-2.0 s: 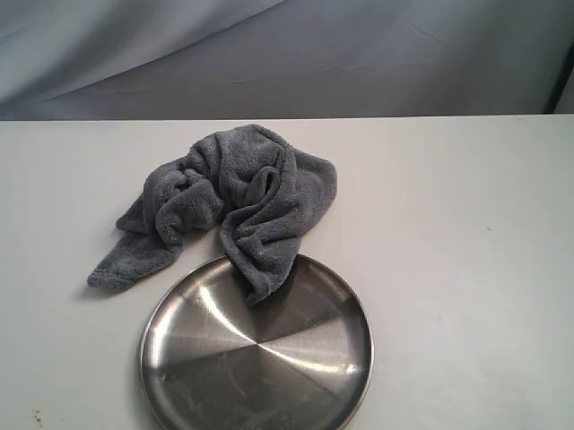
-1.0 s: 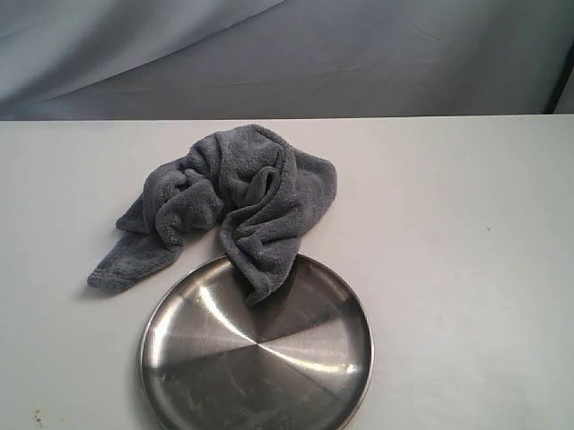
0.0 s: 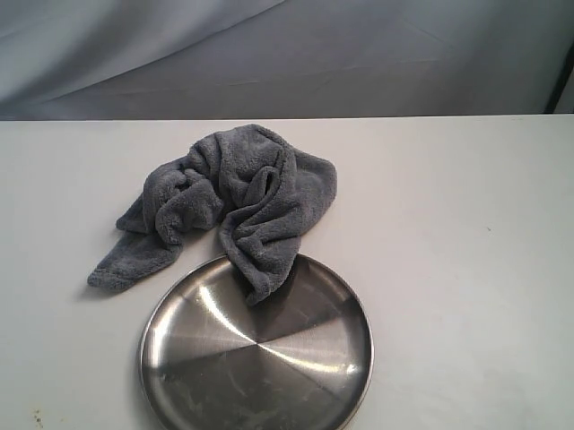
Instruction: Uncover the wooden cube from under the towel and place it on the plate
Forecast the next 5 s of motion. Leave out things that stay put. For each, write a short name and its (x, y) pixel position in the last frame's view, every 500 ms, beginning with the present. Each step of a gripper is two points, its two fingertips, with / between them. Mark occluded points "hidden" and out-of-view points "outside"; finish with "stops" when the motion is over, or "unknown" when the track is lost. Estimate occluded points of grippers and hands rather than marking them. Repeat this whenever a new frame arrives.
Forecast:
robot's left gripper: outside outside outside (73, 59)/(73, 59) (139, 98)/(140, 98) (173, 141)/(173, 141) (237, 152)/(238, 152) (228, 58)/(229, 58) (174, 80)/(174, 80) (168, 145)/(168, 145) (272, 131)/(272, 132)

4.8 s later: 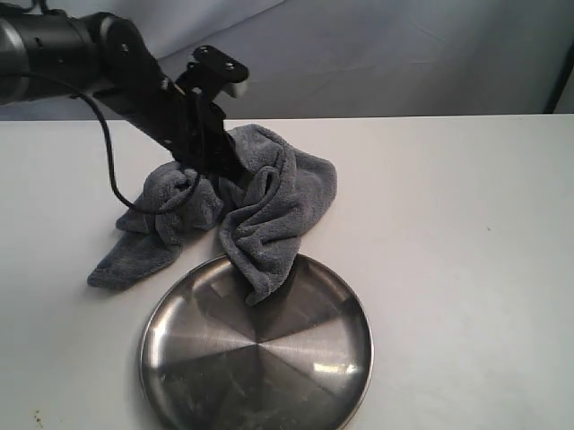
grey towel: (228, 206) (228, 206) (228, 206) (228, 206) (228, 206) (226, 205) (222, 204) (218, 198) (215, 178) (197, 169) (169, 172)
robot's left gripper: (239, 171)/(239, 171) (265, 113)/(275, 121) (193, 123)/(250, 151) (195, 135)/(250, 163) (197, 150)/(249, 175) (212, 162)/(233, 172) (220, 168)/(224, 170) (213, 137)/(217, 139) (203, 98)/(207, 100) outside outside

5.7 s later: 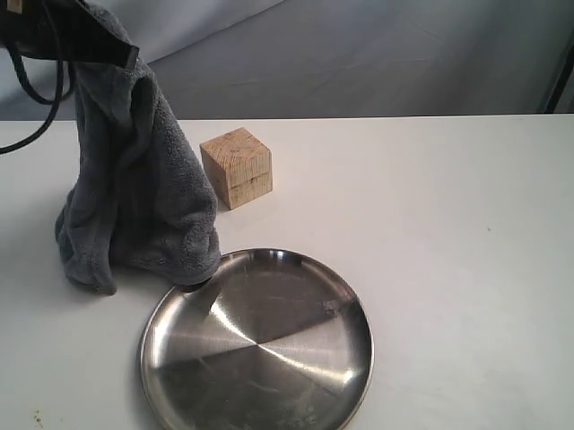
grey towel: (131, 176) (86, 183) (92, 194) (100, 205) (99, 208) (90, 207) stops
robot's left gripper: (86, 30)/(91, 32) outside (33, 109)/(38, 109) (111, 197)/(115, 197) (99, 211)/(146, 219) (70, 203)/(144, 211) (91, 172)/(169, 188) (155, 102)/(227, 131) (206, 95)/(208, 97) (207, 102)/(207, 103) (212, 106)/(212, 106)

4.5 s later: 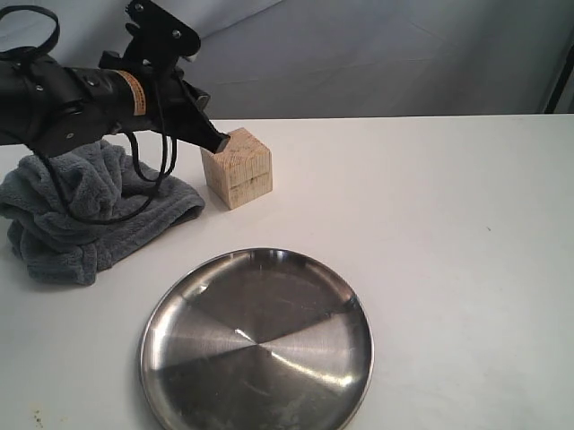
wooden cube: (237, 168) (237, 168) (237, 168) (237, 168) (237, 168) (237, 168) (237, 168) (237, 168) (243, 171) (239, 160) (214, 117)
robot's left gripper: (207, 102)/(207, 103) (212, 106)/(212, 106) (195, 115)/(195, 115) (212, 120)/(212, 120) (230, 114)/(234, 119) (212, 94)/(253, 141) (215, 112)/(253, 158) (224, 143)/(256, 187) (235, 149)/(265, 182) (236, 154)/(269, 183) (203, 68)/(249, 100)

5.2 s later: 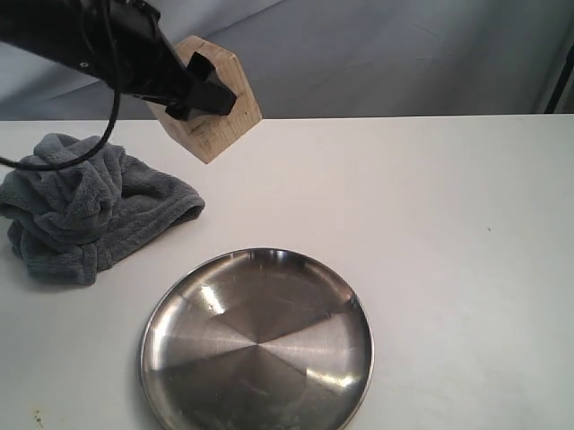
wooden cube: (204, 99) (209, 162) (215, 224) (222, 279) (239, 306) (247, 321) stops
robot's left gripper: (177, 71)/(231, 104) (188, 165)/(242, 211) (221, 192)/(273, 247) (195, 241)/(245, 295) (235, 270)/(282, 334) (233, 288)/(278, 348) (233, 287)/(278, 347) (233, 286)/(279, 345) (231, 280)/(284, 339) (221, 200)/(287, 263) (207, 134)/(258, 171)

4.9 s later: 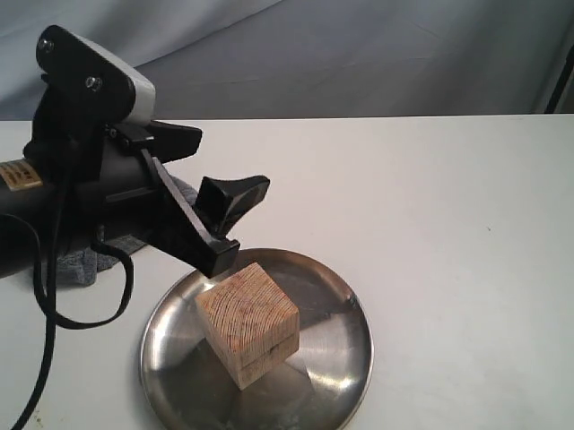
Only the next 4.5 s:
robot's left gripper: (205, 142)/(268, 190) (221, 122)/(221, 122) (209, 93)/(209, 93) (98, 38)/(98, 38) outside outside outside outside outside outside

